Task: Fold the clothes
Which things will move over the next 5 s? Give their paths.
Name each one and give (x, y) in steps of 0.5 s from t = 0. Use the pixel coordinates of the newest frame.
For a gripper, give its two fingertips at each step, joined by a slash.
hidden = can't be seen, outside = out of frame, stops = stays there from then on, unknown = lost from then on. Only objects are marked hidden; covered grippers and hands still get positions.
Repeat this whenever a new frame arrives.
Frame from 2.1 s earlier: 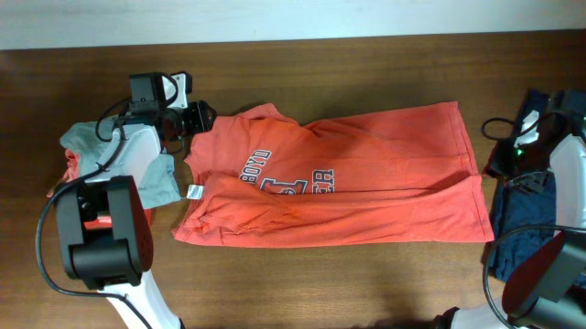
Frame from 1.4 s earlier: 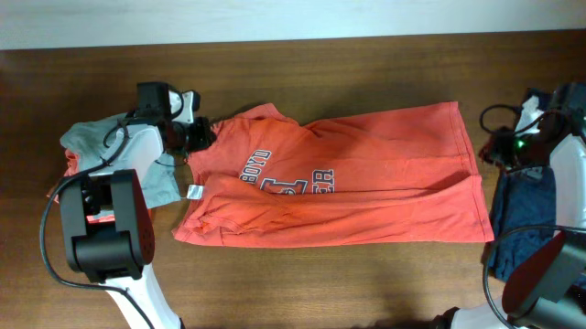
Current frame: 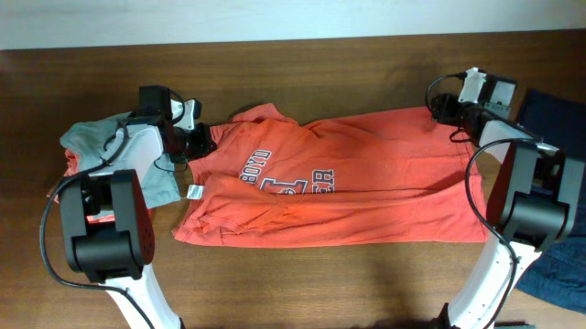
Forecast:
orange T-shirt: (337, 180) (337, 180) (335, 184) (332, 191) (329, 199) (327, 204) stops
robot's left gripper: (212, 146)/(213, 146) (212, 145)/(212, 144) (206, 136)/(206, 136) (191, 162)/(192, 162) (190, 189)/(191, 189) (190, 204)/(191, 204) (188, 206)/(188, 205) (187, 206)/(189, 205) (187, 215)/(193, 212) (188, 234)/(196, 231) (178, 146)/(201, 142)
robot's right gripper: (433, 101)/(454, 104) (448, 106)/(449, 106) (470, 126)/(471, 127) (482, 155)/(484, 156) (484, 174)/(486, 175) (486, 189)/(489, 190) (486, 192)/(495, 196) (472, 195)/(480, 199) (456, 207)/(466, 211) stops

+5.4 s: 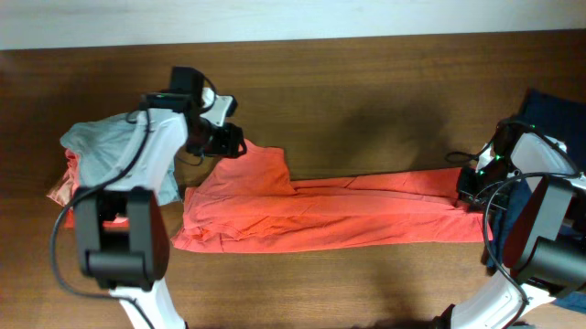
robot's left gripper: (222, 148)/(244, 150) (229, 151)/(236, 151) (268, 148)/(268, 148) (311, 186)/(311, 186) (327, 216)/(327, 216) (326, 218)/(327, 219) (324, 209)/(327, 211) (299, 173)/(313, 182) (248, 163)/(265, 167) (251, 185)/(251, 185) (232, 173)/(232, 173)

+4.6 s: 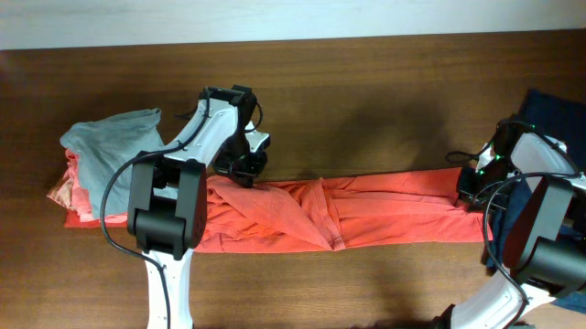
orange T-shirt: (332, 212) (332, 212) (332, 212) (332, 212) (332, 212) (332, 212) (332, 212) (331, 213) (329, 215) (316, 223) (316, 223)
robot's left gripper: (249, 186)/(249, 186) (230, 170)/(234, 170) (256, 186)/(270, 187) (252, 195)/(252, 195) (215, 205)/(215, 205) (216, 213)/(228, 214) (208, 183)/(224, 182) (195, 194)/(215, 191) (203, 204)/(203, 204) (178, 219)/(178, 219) (177, 219)/(177, 219)
robot's right gripper: (456, 205)/(467, 210) (456, 205)/(467, 210) (455, 205)/(467, 210) (455, 205)/(467, 210) (455, 204)/(467, 209) (455, 204)/(467, 209) (455, 204)/(467, 209) (455, 204)/(467, 209) (455, 204)/(467, 209) (455, 204)/(467, 209) (445, 194)/(458, 201)

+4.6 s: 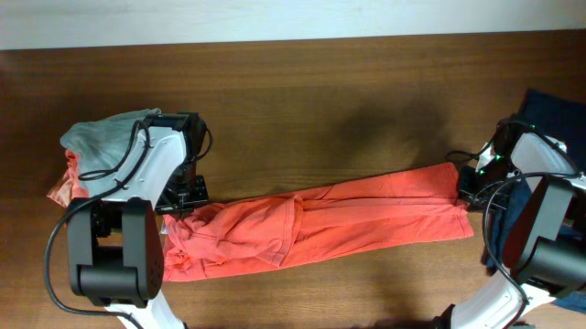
orange T-shirt: (316, 223) (316, 223) (316, 223) (321, 220) (336, 215) (339, 214) stops
robot's left gripper: (178, 219)/(178, 219) (177, 218)/(177, 218) (178, 218)/(178, 218) (193, 209)/(193, 209) (207, 205)/(207, 205) (189, 227)/(189, 227) (184, 242)/(189, 241) (183, 227)/(186, 227) (188, 201)/(191, 200) (213, 227)/(216, 226) (215, 231)/(217, 231)
robot's right gripper: (455, 204)/(466, 209) (444, 193)/(459, 200) (425, 194)/(439, 198) (432, 187)/(446, 192) (458, 183)/(471, 190) (458, 183)/(471, 190) (458, 183)/(471, 190) (462, 186)/(479, 196) (414, 168)/(435, 172) (336, 198)/(355, 194) (323, 212)/(341, 208)

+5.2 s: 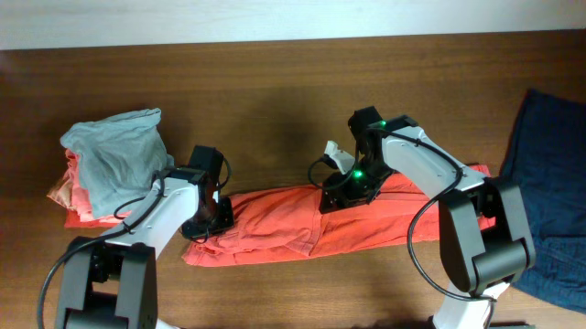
orange T-shirt: (341, 217) (342, 216) (344, 214) (345, 214) (345, 212) (344, 211) (344, 211) (339, 210) (311, 203) (304, 202) (303, 202)
robot's left gripper: (215, 231)/(217, 231) (215, 231)/(217, 231) (218, 229)/(220, 229) (219, 229)/(222, 229) (209, 205)/(213, 204) (197, 188)/(200, 187) (234, 189)/(238, 188) (254, 211)/(256, 211) (220, 200)/(221, 199) (211, 197)/(214, 196) (210, 198)/(218, 194)
robot's right gripper: (321, 212)/(337, 208) (310, 213)/(316, 210) (358, 202)/(358, 202) (374, 202)/(387, 200) (433, 186)/(458, 191) (463, 188)/(491, 200) (463, 187)/(491, 199) (462, 186)/(490, 199) (461, 185)/(489, 198) (453, 184)/(488, 198) (433, 198)/(464, 213)

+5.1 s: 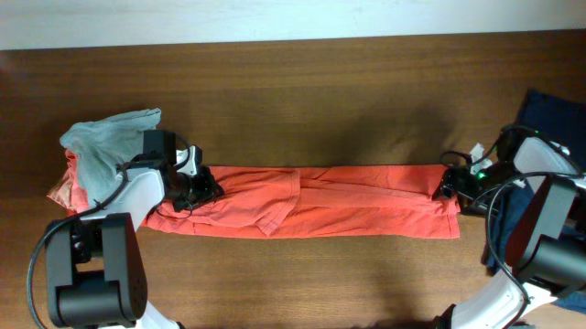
orange T-shirt: (303, 202) (310, 202) (315, 202) (302, 202) (295, 202) (295, 201) (296, 201) (296, 201) (296, 201) (312, 199) (330, 194)
robot's left gripper: (210, 198)/(219, 194) (209, 199)/(215, 196) (191, 201)/(199, 198) (194, 202)/(201, 199) (194, 203)/(201, 200) (194, 203)/(201, 200) (193, 204)/(202, 201) (196, 217)/(211, 212) (205, 214)/(219, 210) (221, 213)/(235, 211) (214, 209)/(240, 204)
robot's right gripper: (432, 199)/(461, 212) (440, 207)/(441, 207) (466, 184)/(467, 184) (391, 181)/(392, 181) (349, 191)/(351, 191) (328, 204)/(341, 200) (340, 195)/(354, 190) (378, 171)/(399, 167) (374, 192)/(394, 188) (387, 194)/(407, 192) (414, 190)/(435, 192)

